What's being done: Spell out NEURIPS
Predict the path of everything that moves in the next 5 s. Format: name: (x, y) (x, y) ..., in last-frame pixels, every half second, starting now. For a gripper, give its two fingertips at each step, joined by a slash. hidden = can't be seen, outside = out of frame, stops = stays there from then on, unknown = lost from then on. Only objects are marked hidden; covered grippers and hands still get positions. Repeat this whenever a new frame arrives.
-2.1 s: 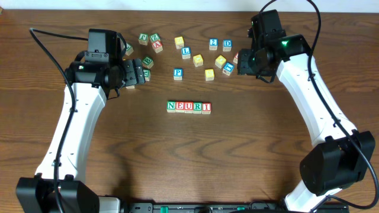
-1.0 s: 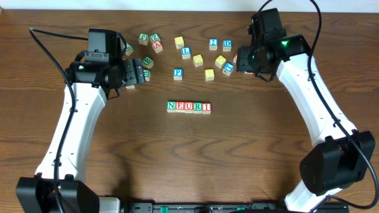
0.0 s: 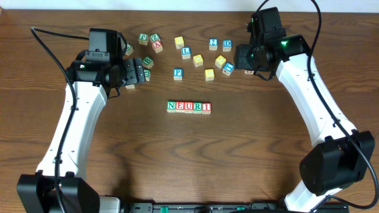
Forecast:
robot's left gripper: (112, 75)/(140, 71) (112, 75)/(140, 71) (112, 75)/(140, 71) (113, 75)/(140, 71) (113, 75)/(140, 71) (113, 70)/(140, 66) (114, 68)/(142, 64) (114, 49)/(142, 47) (128, 43)/(156, 44) (128, 43)/(156, 44) (155, 52)/(180, 54)

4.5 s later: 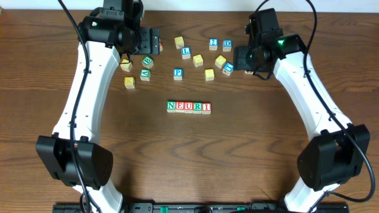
blue P block: (178, 74) (178, 74) (178, 74) (178, 74) (178, 74) (177, 74) (178, 73) (195, 78) (219, 92) (224, 106) (223, 108)
robot's left gripper: (128, 43)/(156, 44) (155, 52)/(180, 54) (168, 64)/(190, 66) (169, 71)/(188, 72) (171, 72)/(183, 73) (173, 73)/(181, 73) (173, 74)/(180, 74) (191, 72)/(199, 73) (220, 89)/(228, 91) (221, 104)/(228, 105) (218, 103)/(231, 106)
robot's right gripper: (234, 62)/(252, 63) (234, 64)/(252, 66) (234, 66)/(254, 67) (234, 66)/(254, 67) (235, 66)/(255, 67) (235, 66)/(255, 67) (241, 65)/(261, 66) (253, 63)/(273, 66) (278, 53)/(299, 59) stops

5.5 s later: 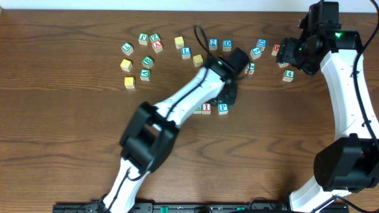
blue P block: (223, 108) (223, 108) (223, 108) (223, 108) (223, 108) (221, 108) (216, 109) (213, 109) stops
robot's left gripper: (214, 95)/(227, 97) (176, 58)/(192, 59) (124, 55)/(140, 53) (117, 55)/(133, 53) stops
robot's right gripper: (278, 55)/(298, 61) (263, 63)/(284, 67) (241, 80)/(261, 81) (231, 103)/(249, 104) (230, 111)/(246, 113) (229, 111)/(245, 113) (220, 110)/(235, 111) (219, 109)/(234, 110) (220, 101)/(234, 101) (212, 60)/(228, 59) (204, 61)/(219, 60)

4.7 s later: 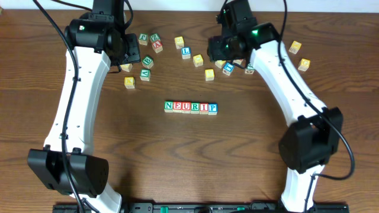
yellow S block: (209, 75) (209, 75) (209, 75) (212, 75) (222, 82) (229, 98) (229, 107) stops
robot's right gripper: (209, 52)/(225, 51) (203, 64)/(217, 63) (205, 72)/(214, 71) (209, 74)/(214, 73) (220, 79)/(226, 78) (227, 101)/(233, 101) (226, 105)/(232, 105) (223, 107)/(231, 107) (223, 107)/(233, 106) (233, 97)/(246, 97) (238, 106)/(249, 108)

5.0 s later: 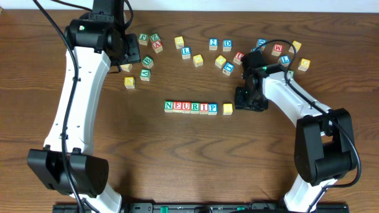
robot's left gripper: (117, 56)/(134, 54) (117, 56)/(134, 54) (117, 56)/(134, 54) (117, 56)/(134, 54) (117, 56)/(134, 54) (117, 55)/(134, 53) (108, 54)/(125, 52) stops
robot's right gripper: (238, 106)/(249, 108) (235, 106)/(247, 108) (229, 109)/(239, 110) (227, 109)/(238, 110) (228, 108)/(238, 109) (219, 107)/(228, 106) (212, 115)/(221, 115) (213, 121)/(221, 121) stops

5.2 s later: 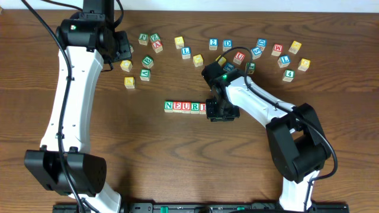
robot's left gripper: (106, 54)/(123, 52) (106, 54)/(123, 52) (88, 49)/(113, 46) (75, 61)/(115, 59) stops
robot's right gripper: (214, 120)/(221, 120) (218, 103)/(228, 103) (249, 78)/(263, 81) (267, 72)/(283, 76) (270, 66)/(303, 71) (279, 72)/(315, 77) (283, 60)/(319, 66) (289, 109)/(323, 115) (282, 119)/(313, 124) stops

